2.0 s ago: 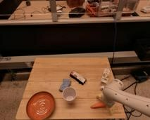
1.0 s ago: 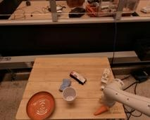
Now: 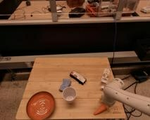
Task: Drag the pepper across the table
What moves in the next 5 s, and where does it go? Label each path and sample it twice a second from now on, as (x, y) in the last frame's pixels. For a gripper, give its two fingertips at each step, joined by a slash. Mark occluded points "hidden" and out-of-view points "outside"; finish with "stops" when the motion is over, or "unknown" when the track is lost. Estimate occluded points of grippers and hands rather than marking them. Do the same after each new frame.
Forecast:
orange pepper: (101, 109) (101, 109) (101, 109) (101, 108) (102, 108) (102, 107) (102, 105) (102, 105) (102, 104) stops
robot's right gripper: (109, 111)/(102, 102) (109, 110)/(103, 103) (108, 107)/(106, 105) (109, 109)/(105, 103) (108, 107)/(106, 104) (107, 105)/(105, 103) (107, 103)/(106, 102) (107, 103)/(106, 102) (107, 102)/(106, 101) stops

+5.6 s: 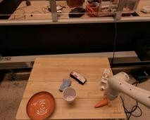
orange pepper: (102, 103) (103, 103) (102, 102) (102, 102) (101, 100) (101, 100) (100, 99) (100, 99) (99, 99) (97, 98) (95, 97)
robot's right gripper: (108, 101)/(107, 100) (108, 101)/(107, 100) (107, 101)/(107, 99) (107, 99)/(106, 98) (107, 99)/(106, 98) (106, 99)/(106, 98) (106, 99)/(105, 98) (105, 97)/(104, 96) (105, 97)/(104, 96) (103, 97)/(102, 95) (100, 95)/(99, 94)

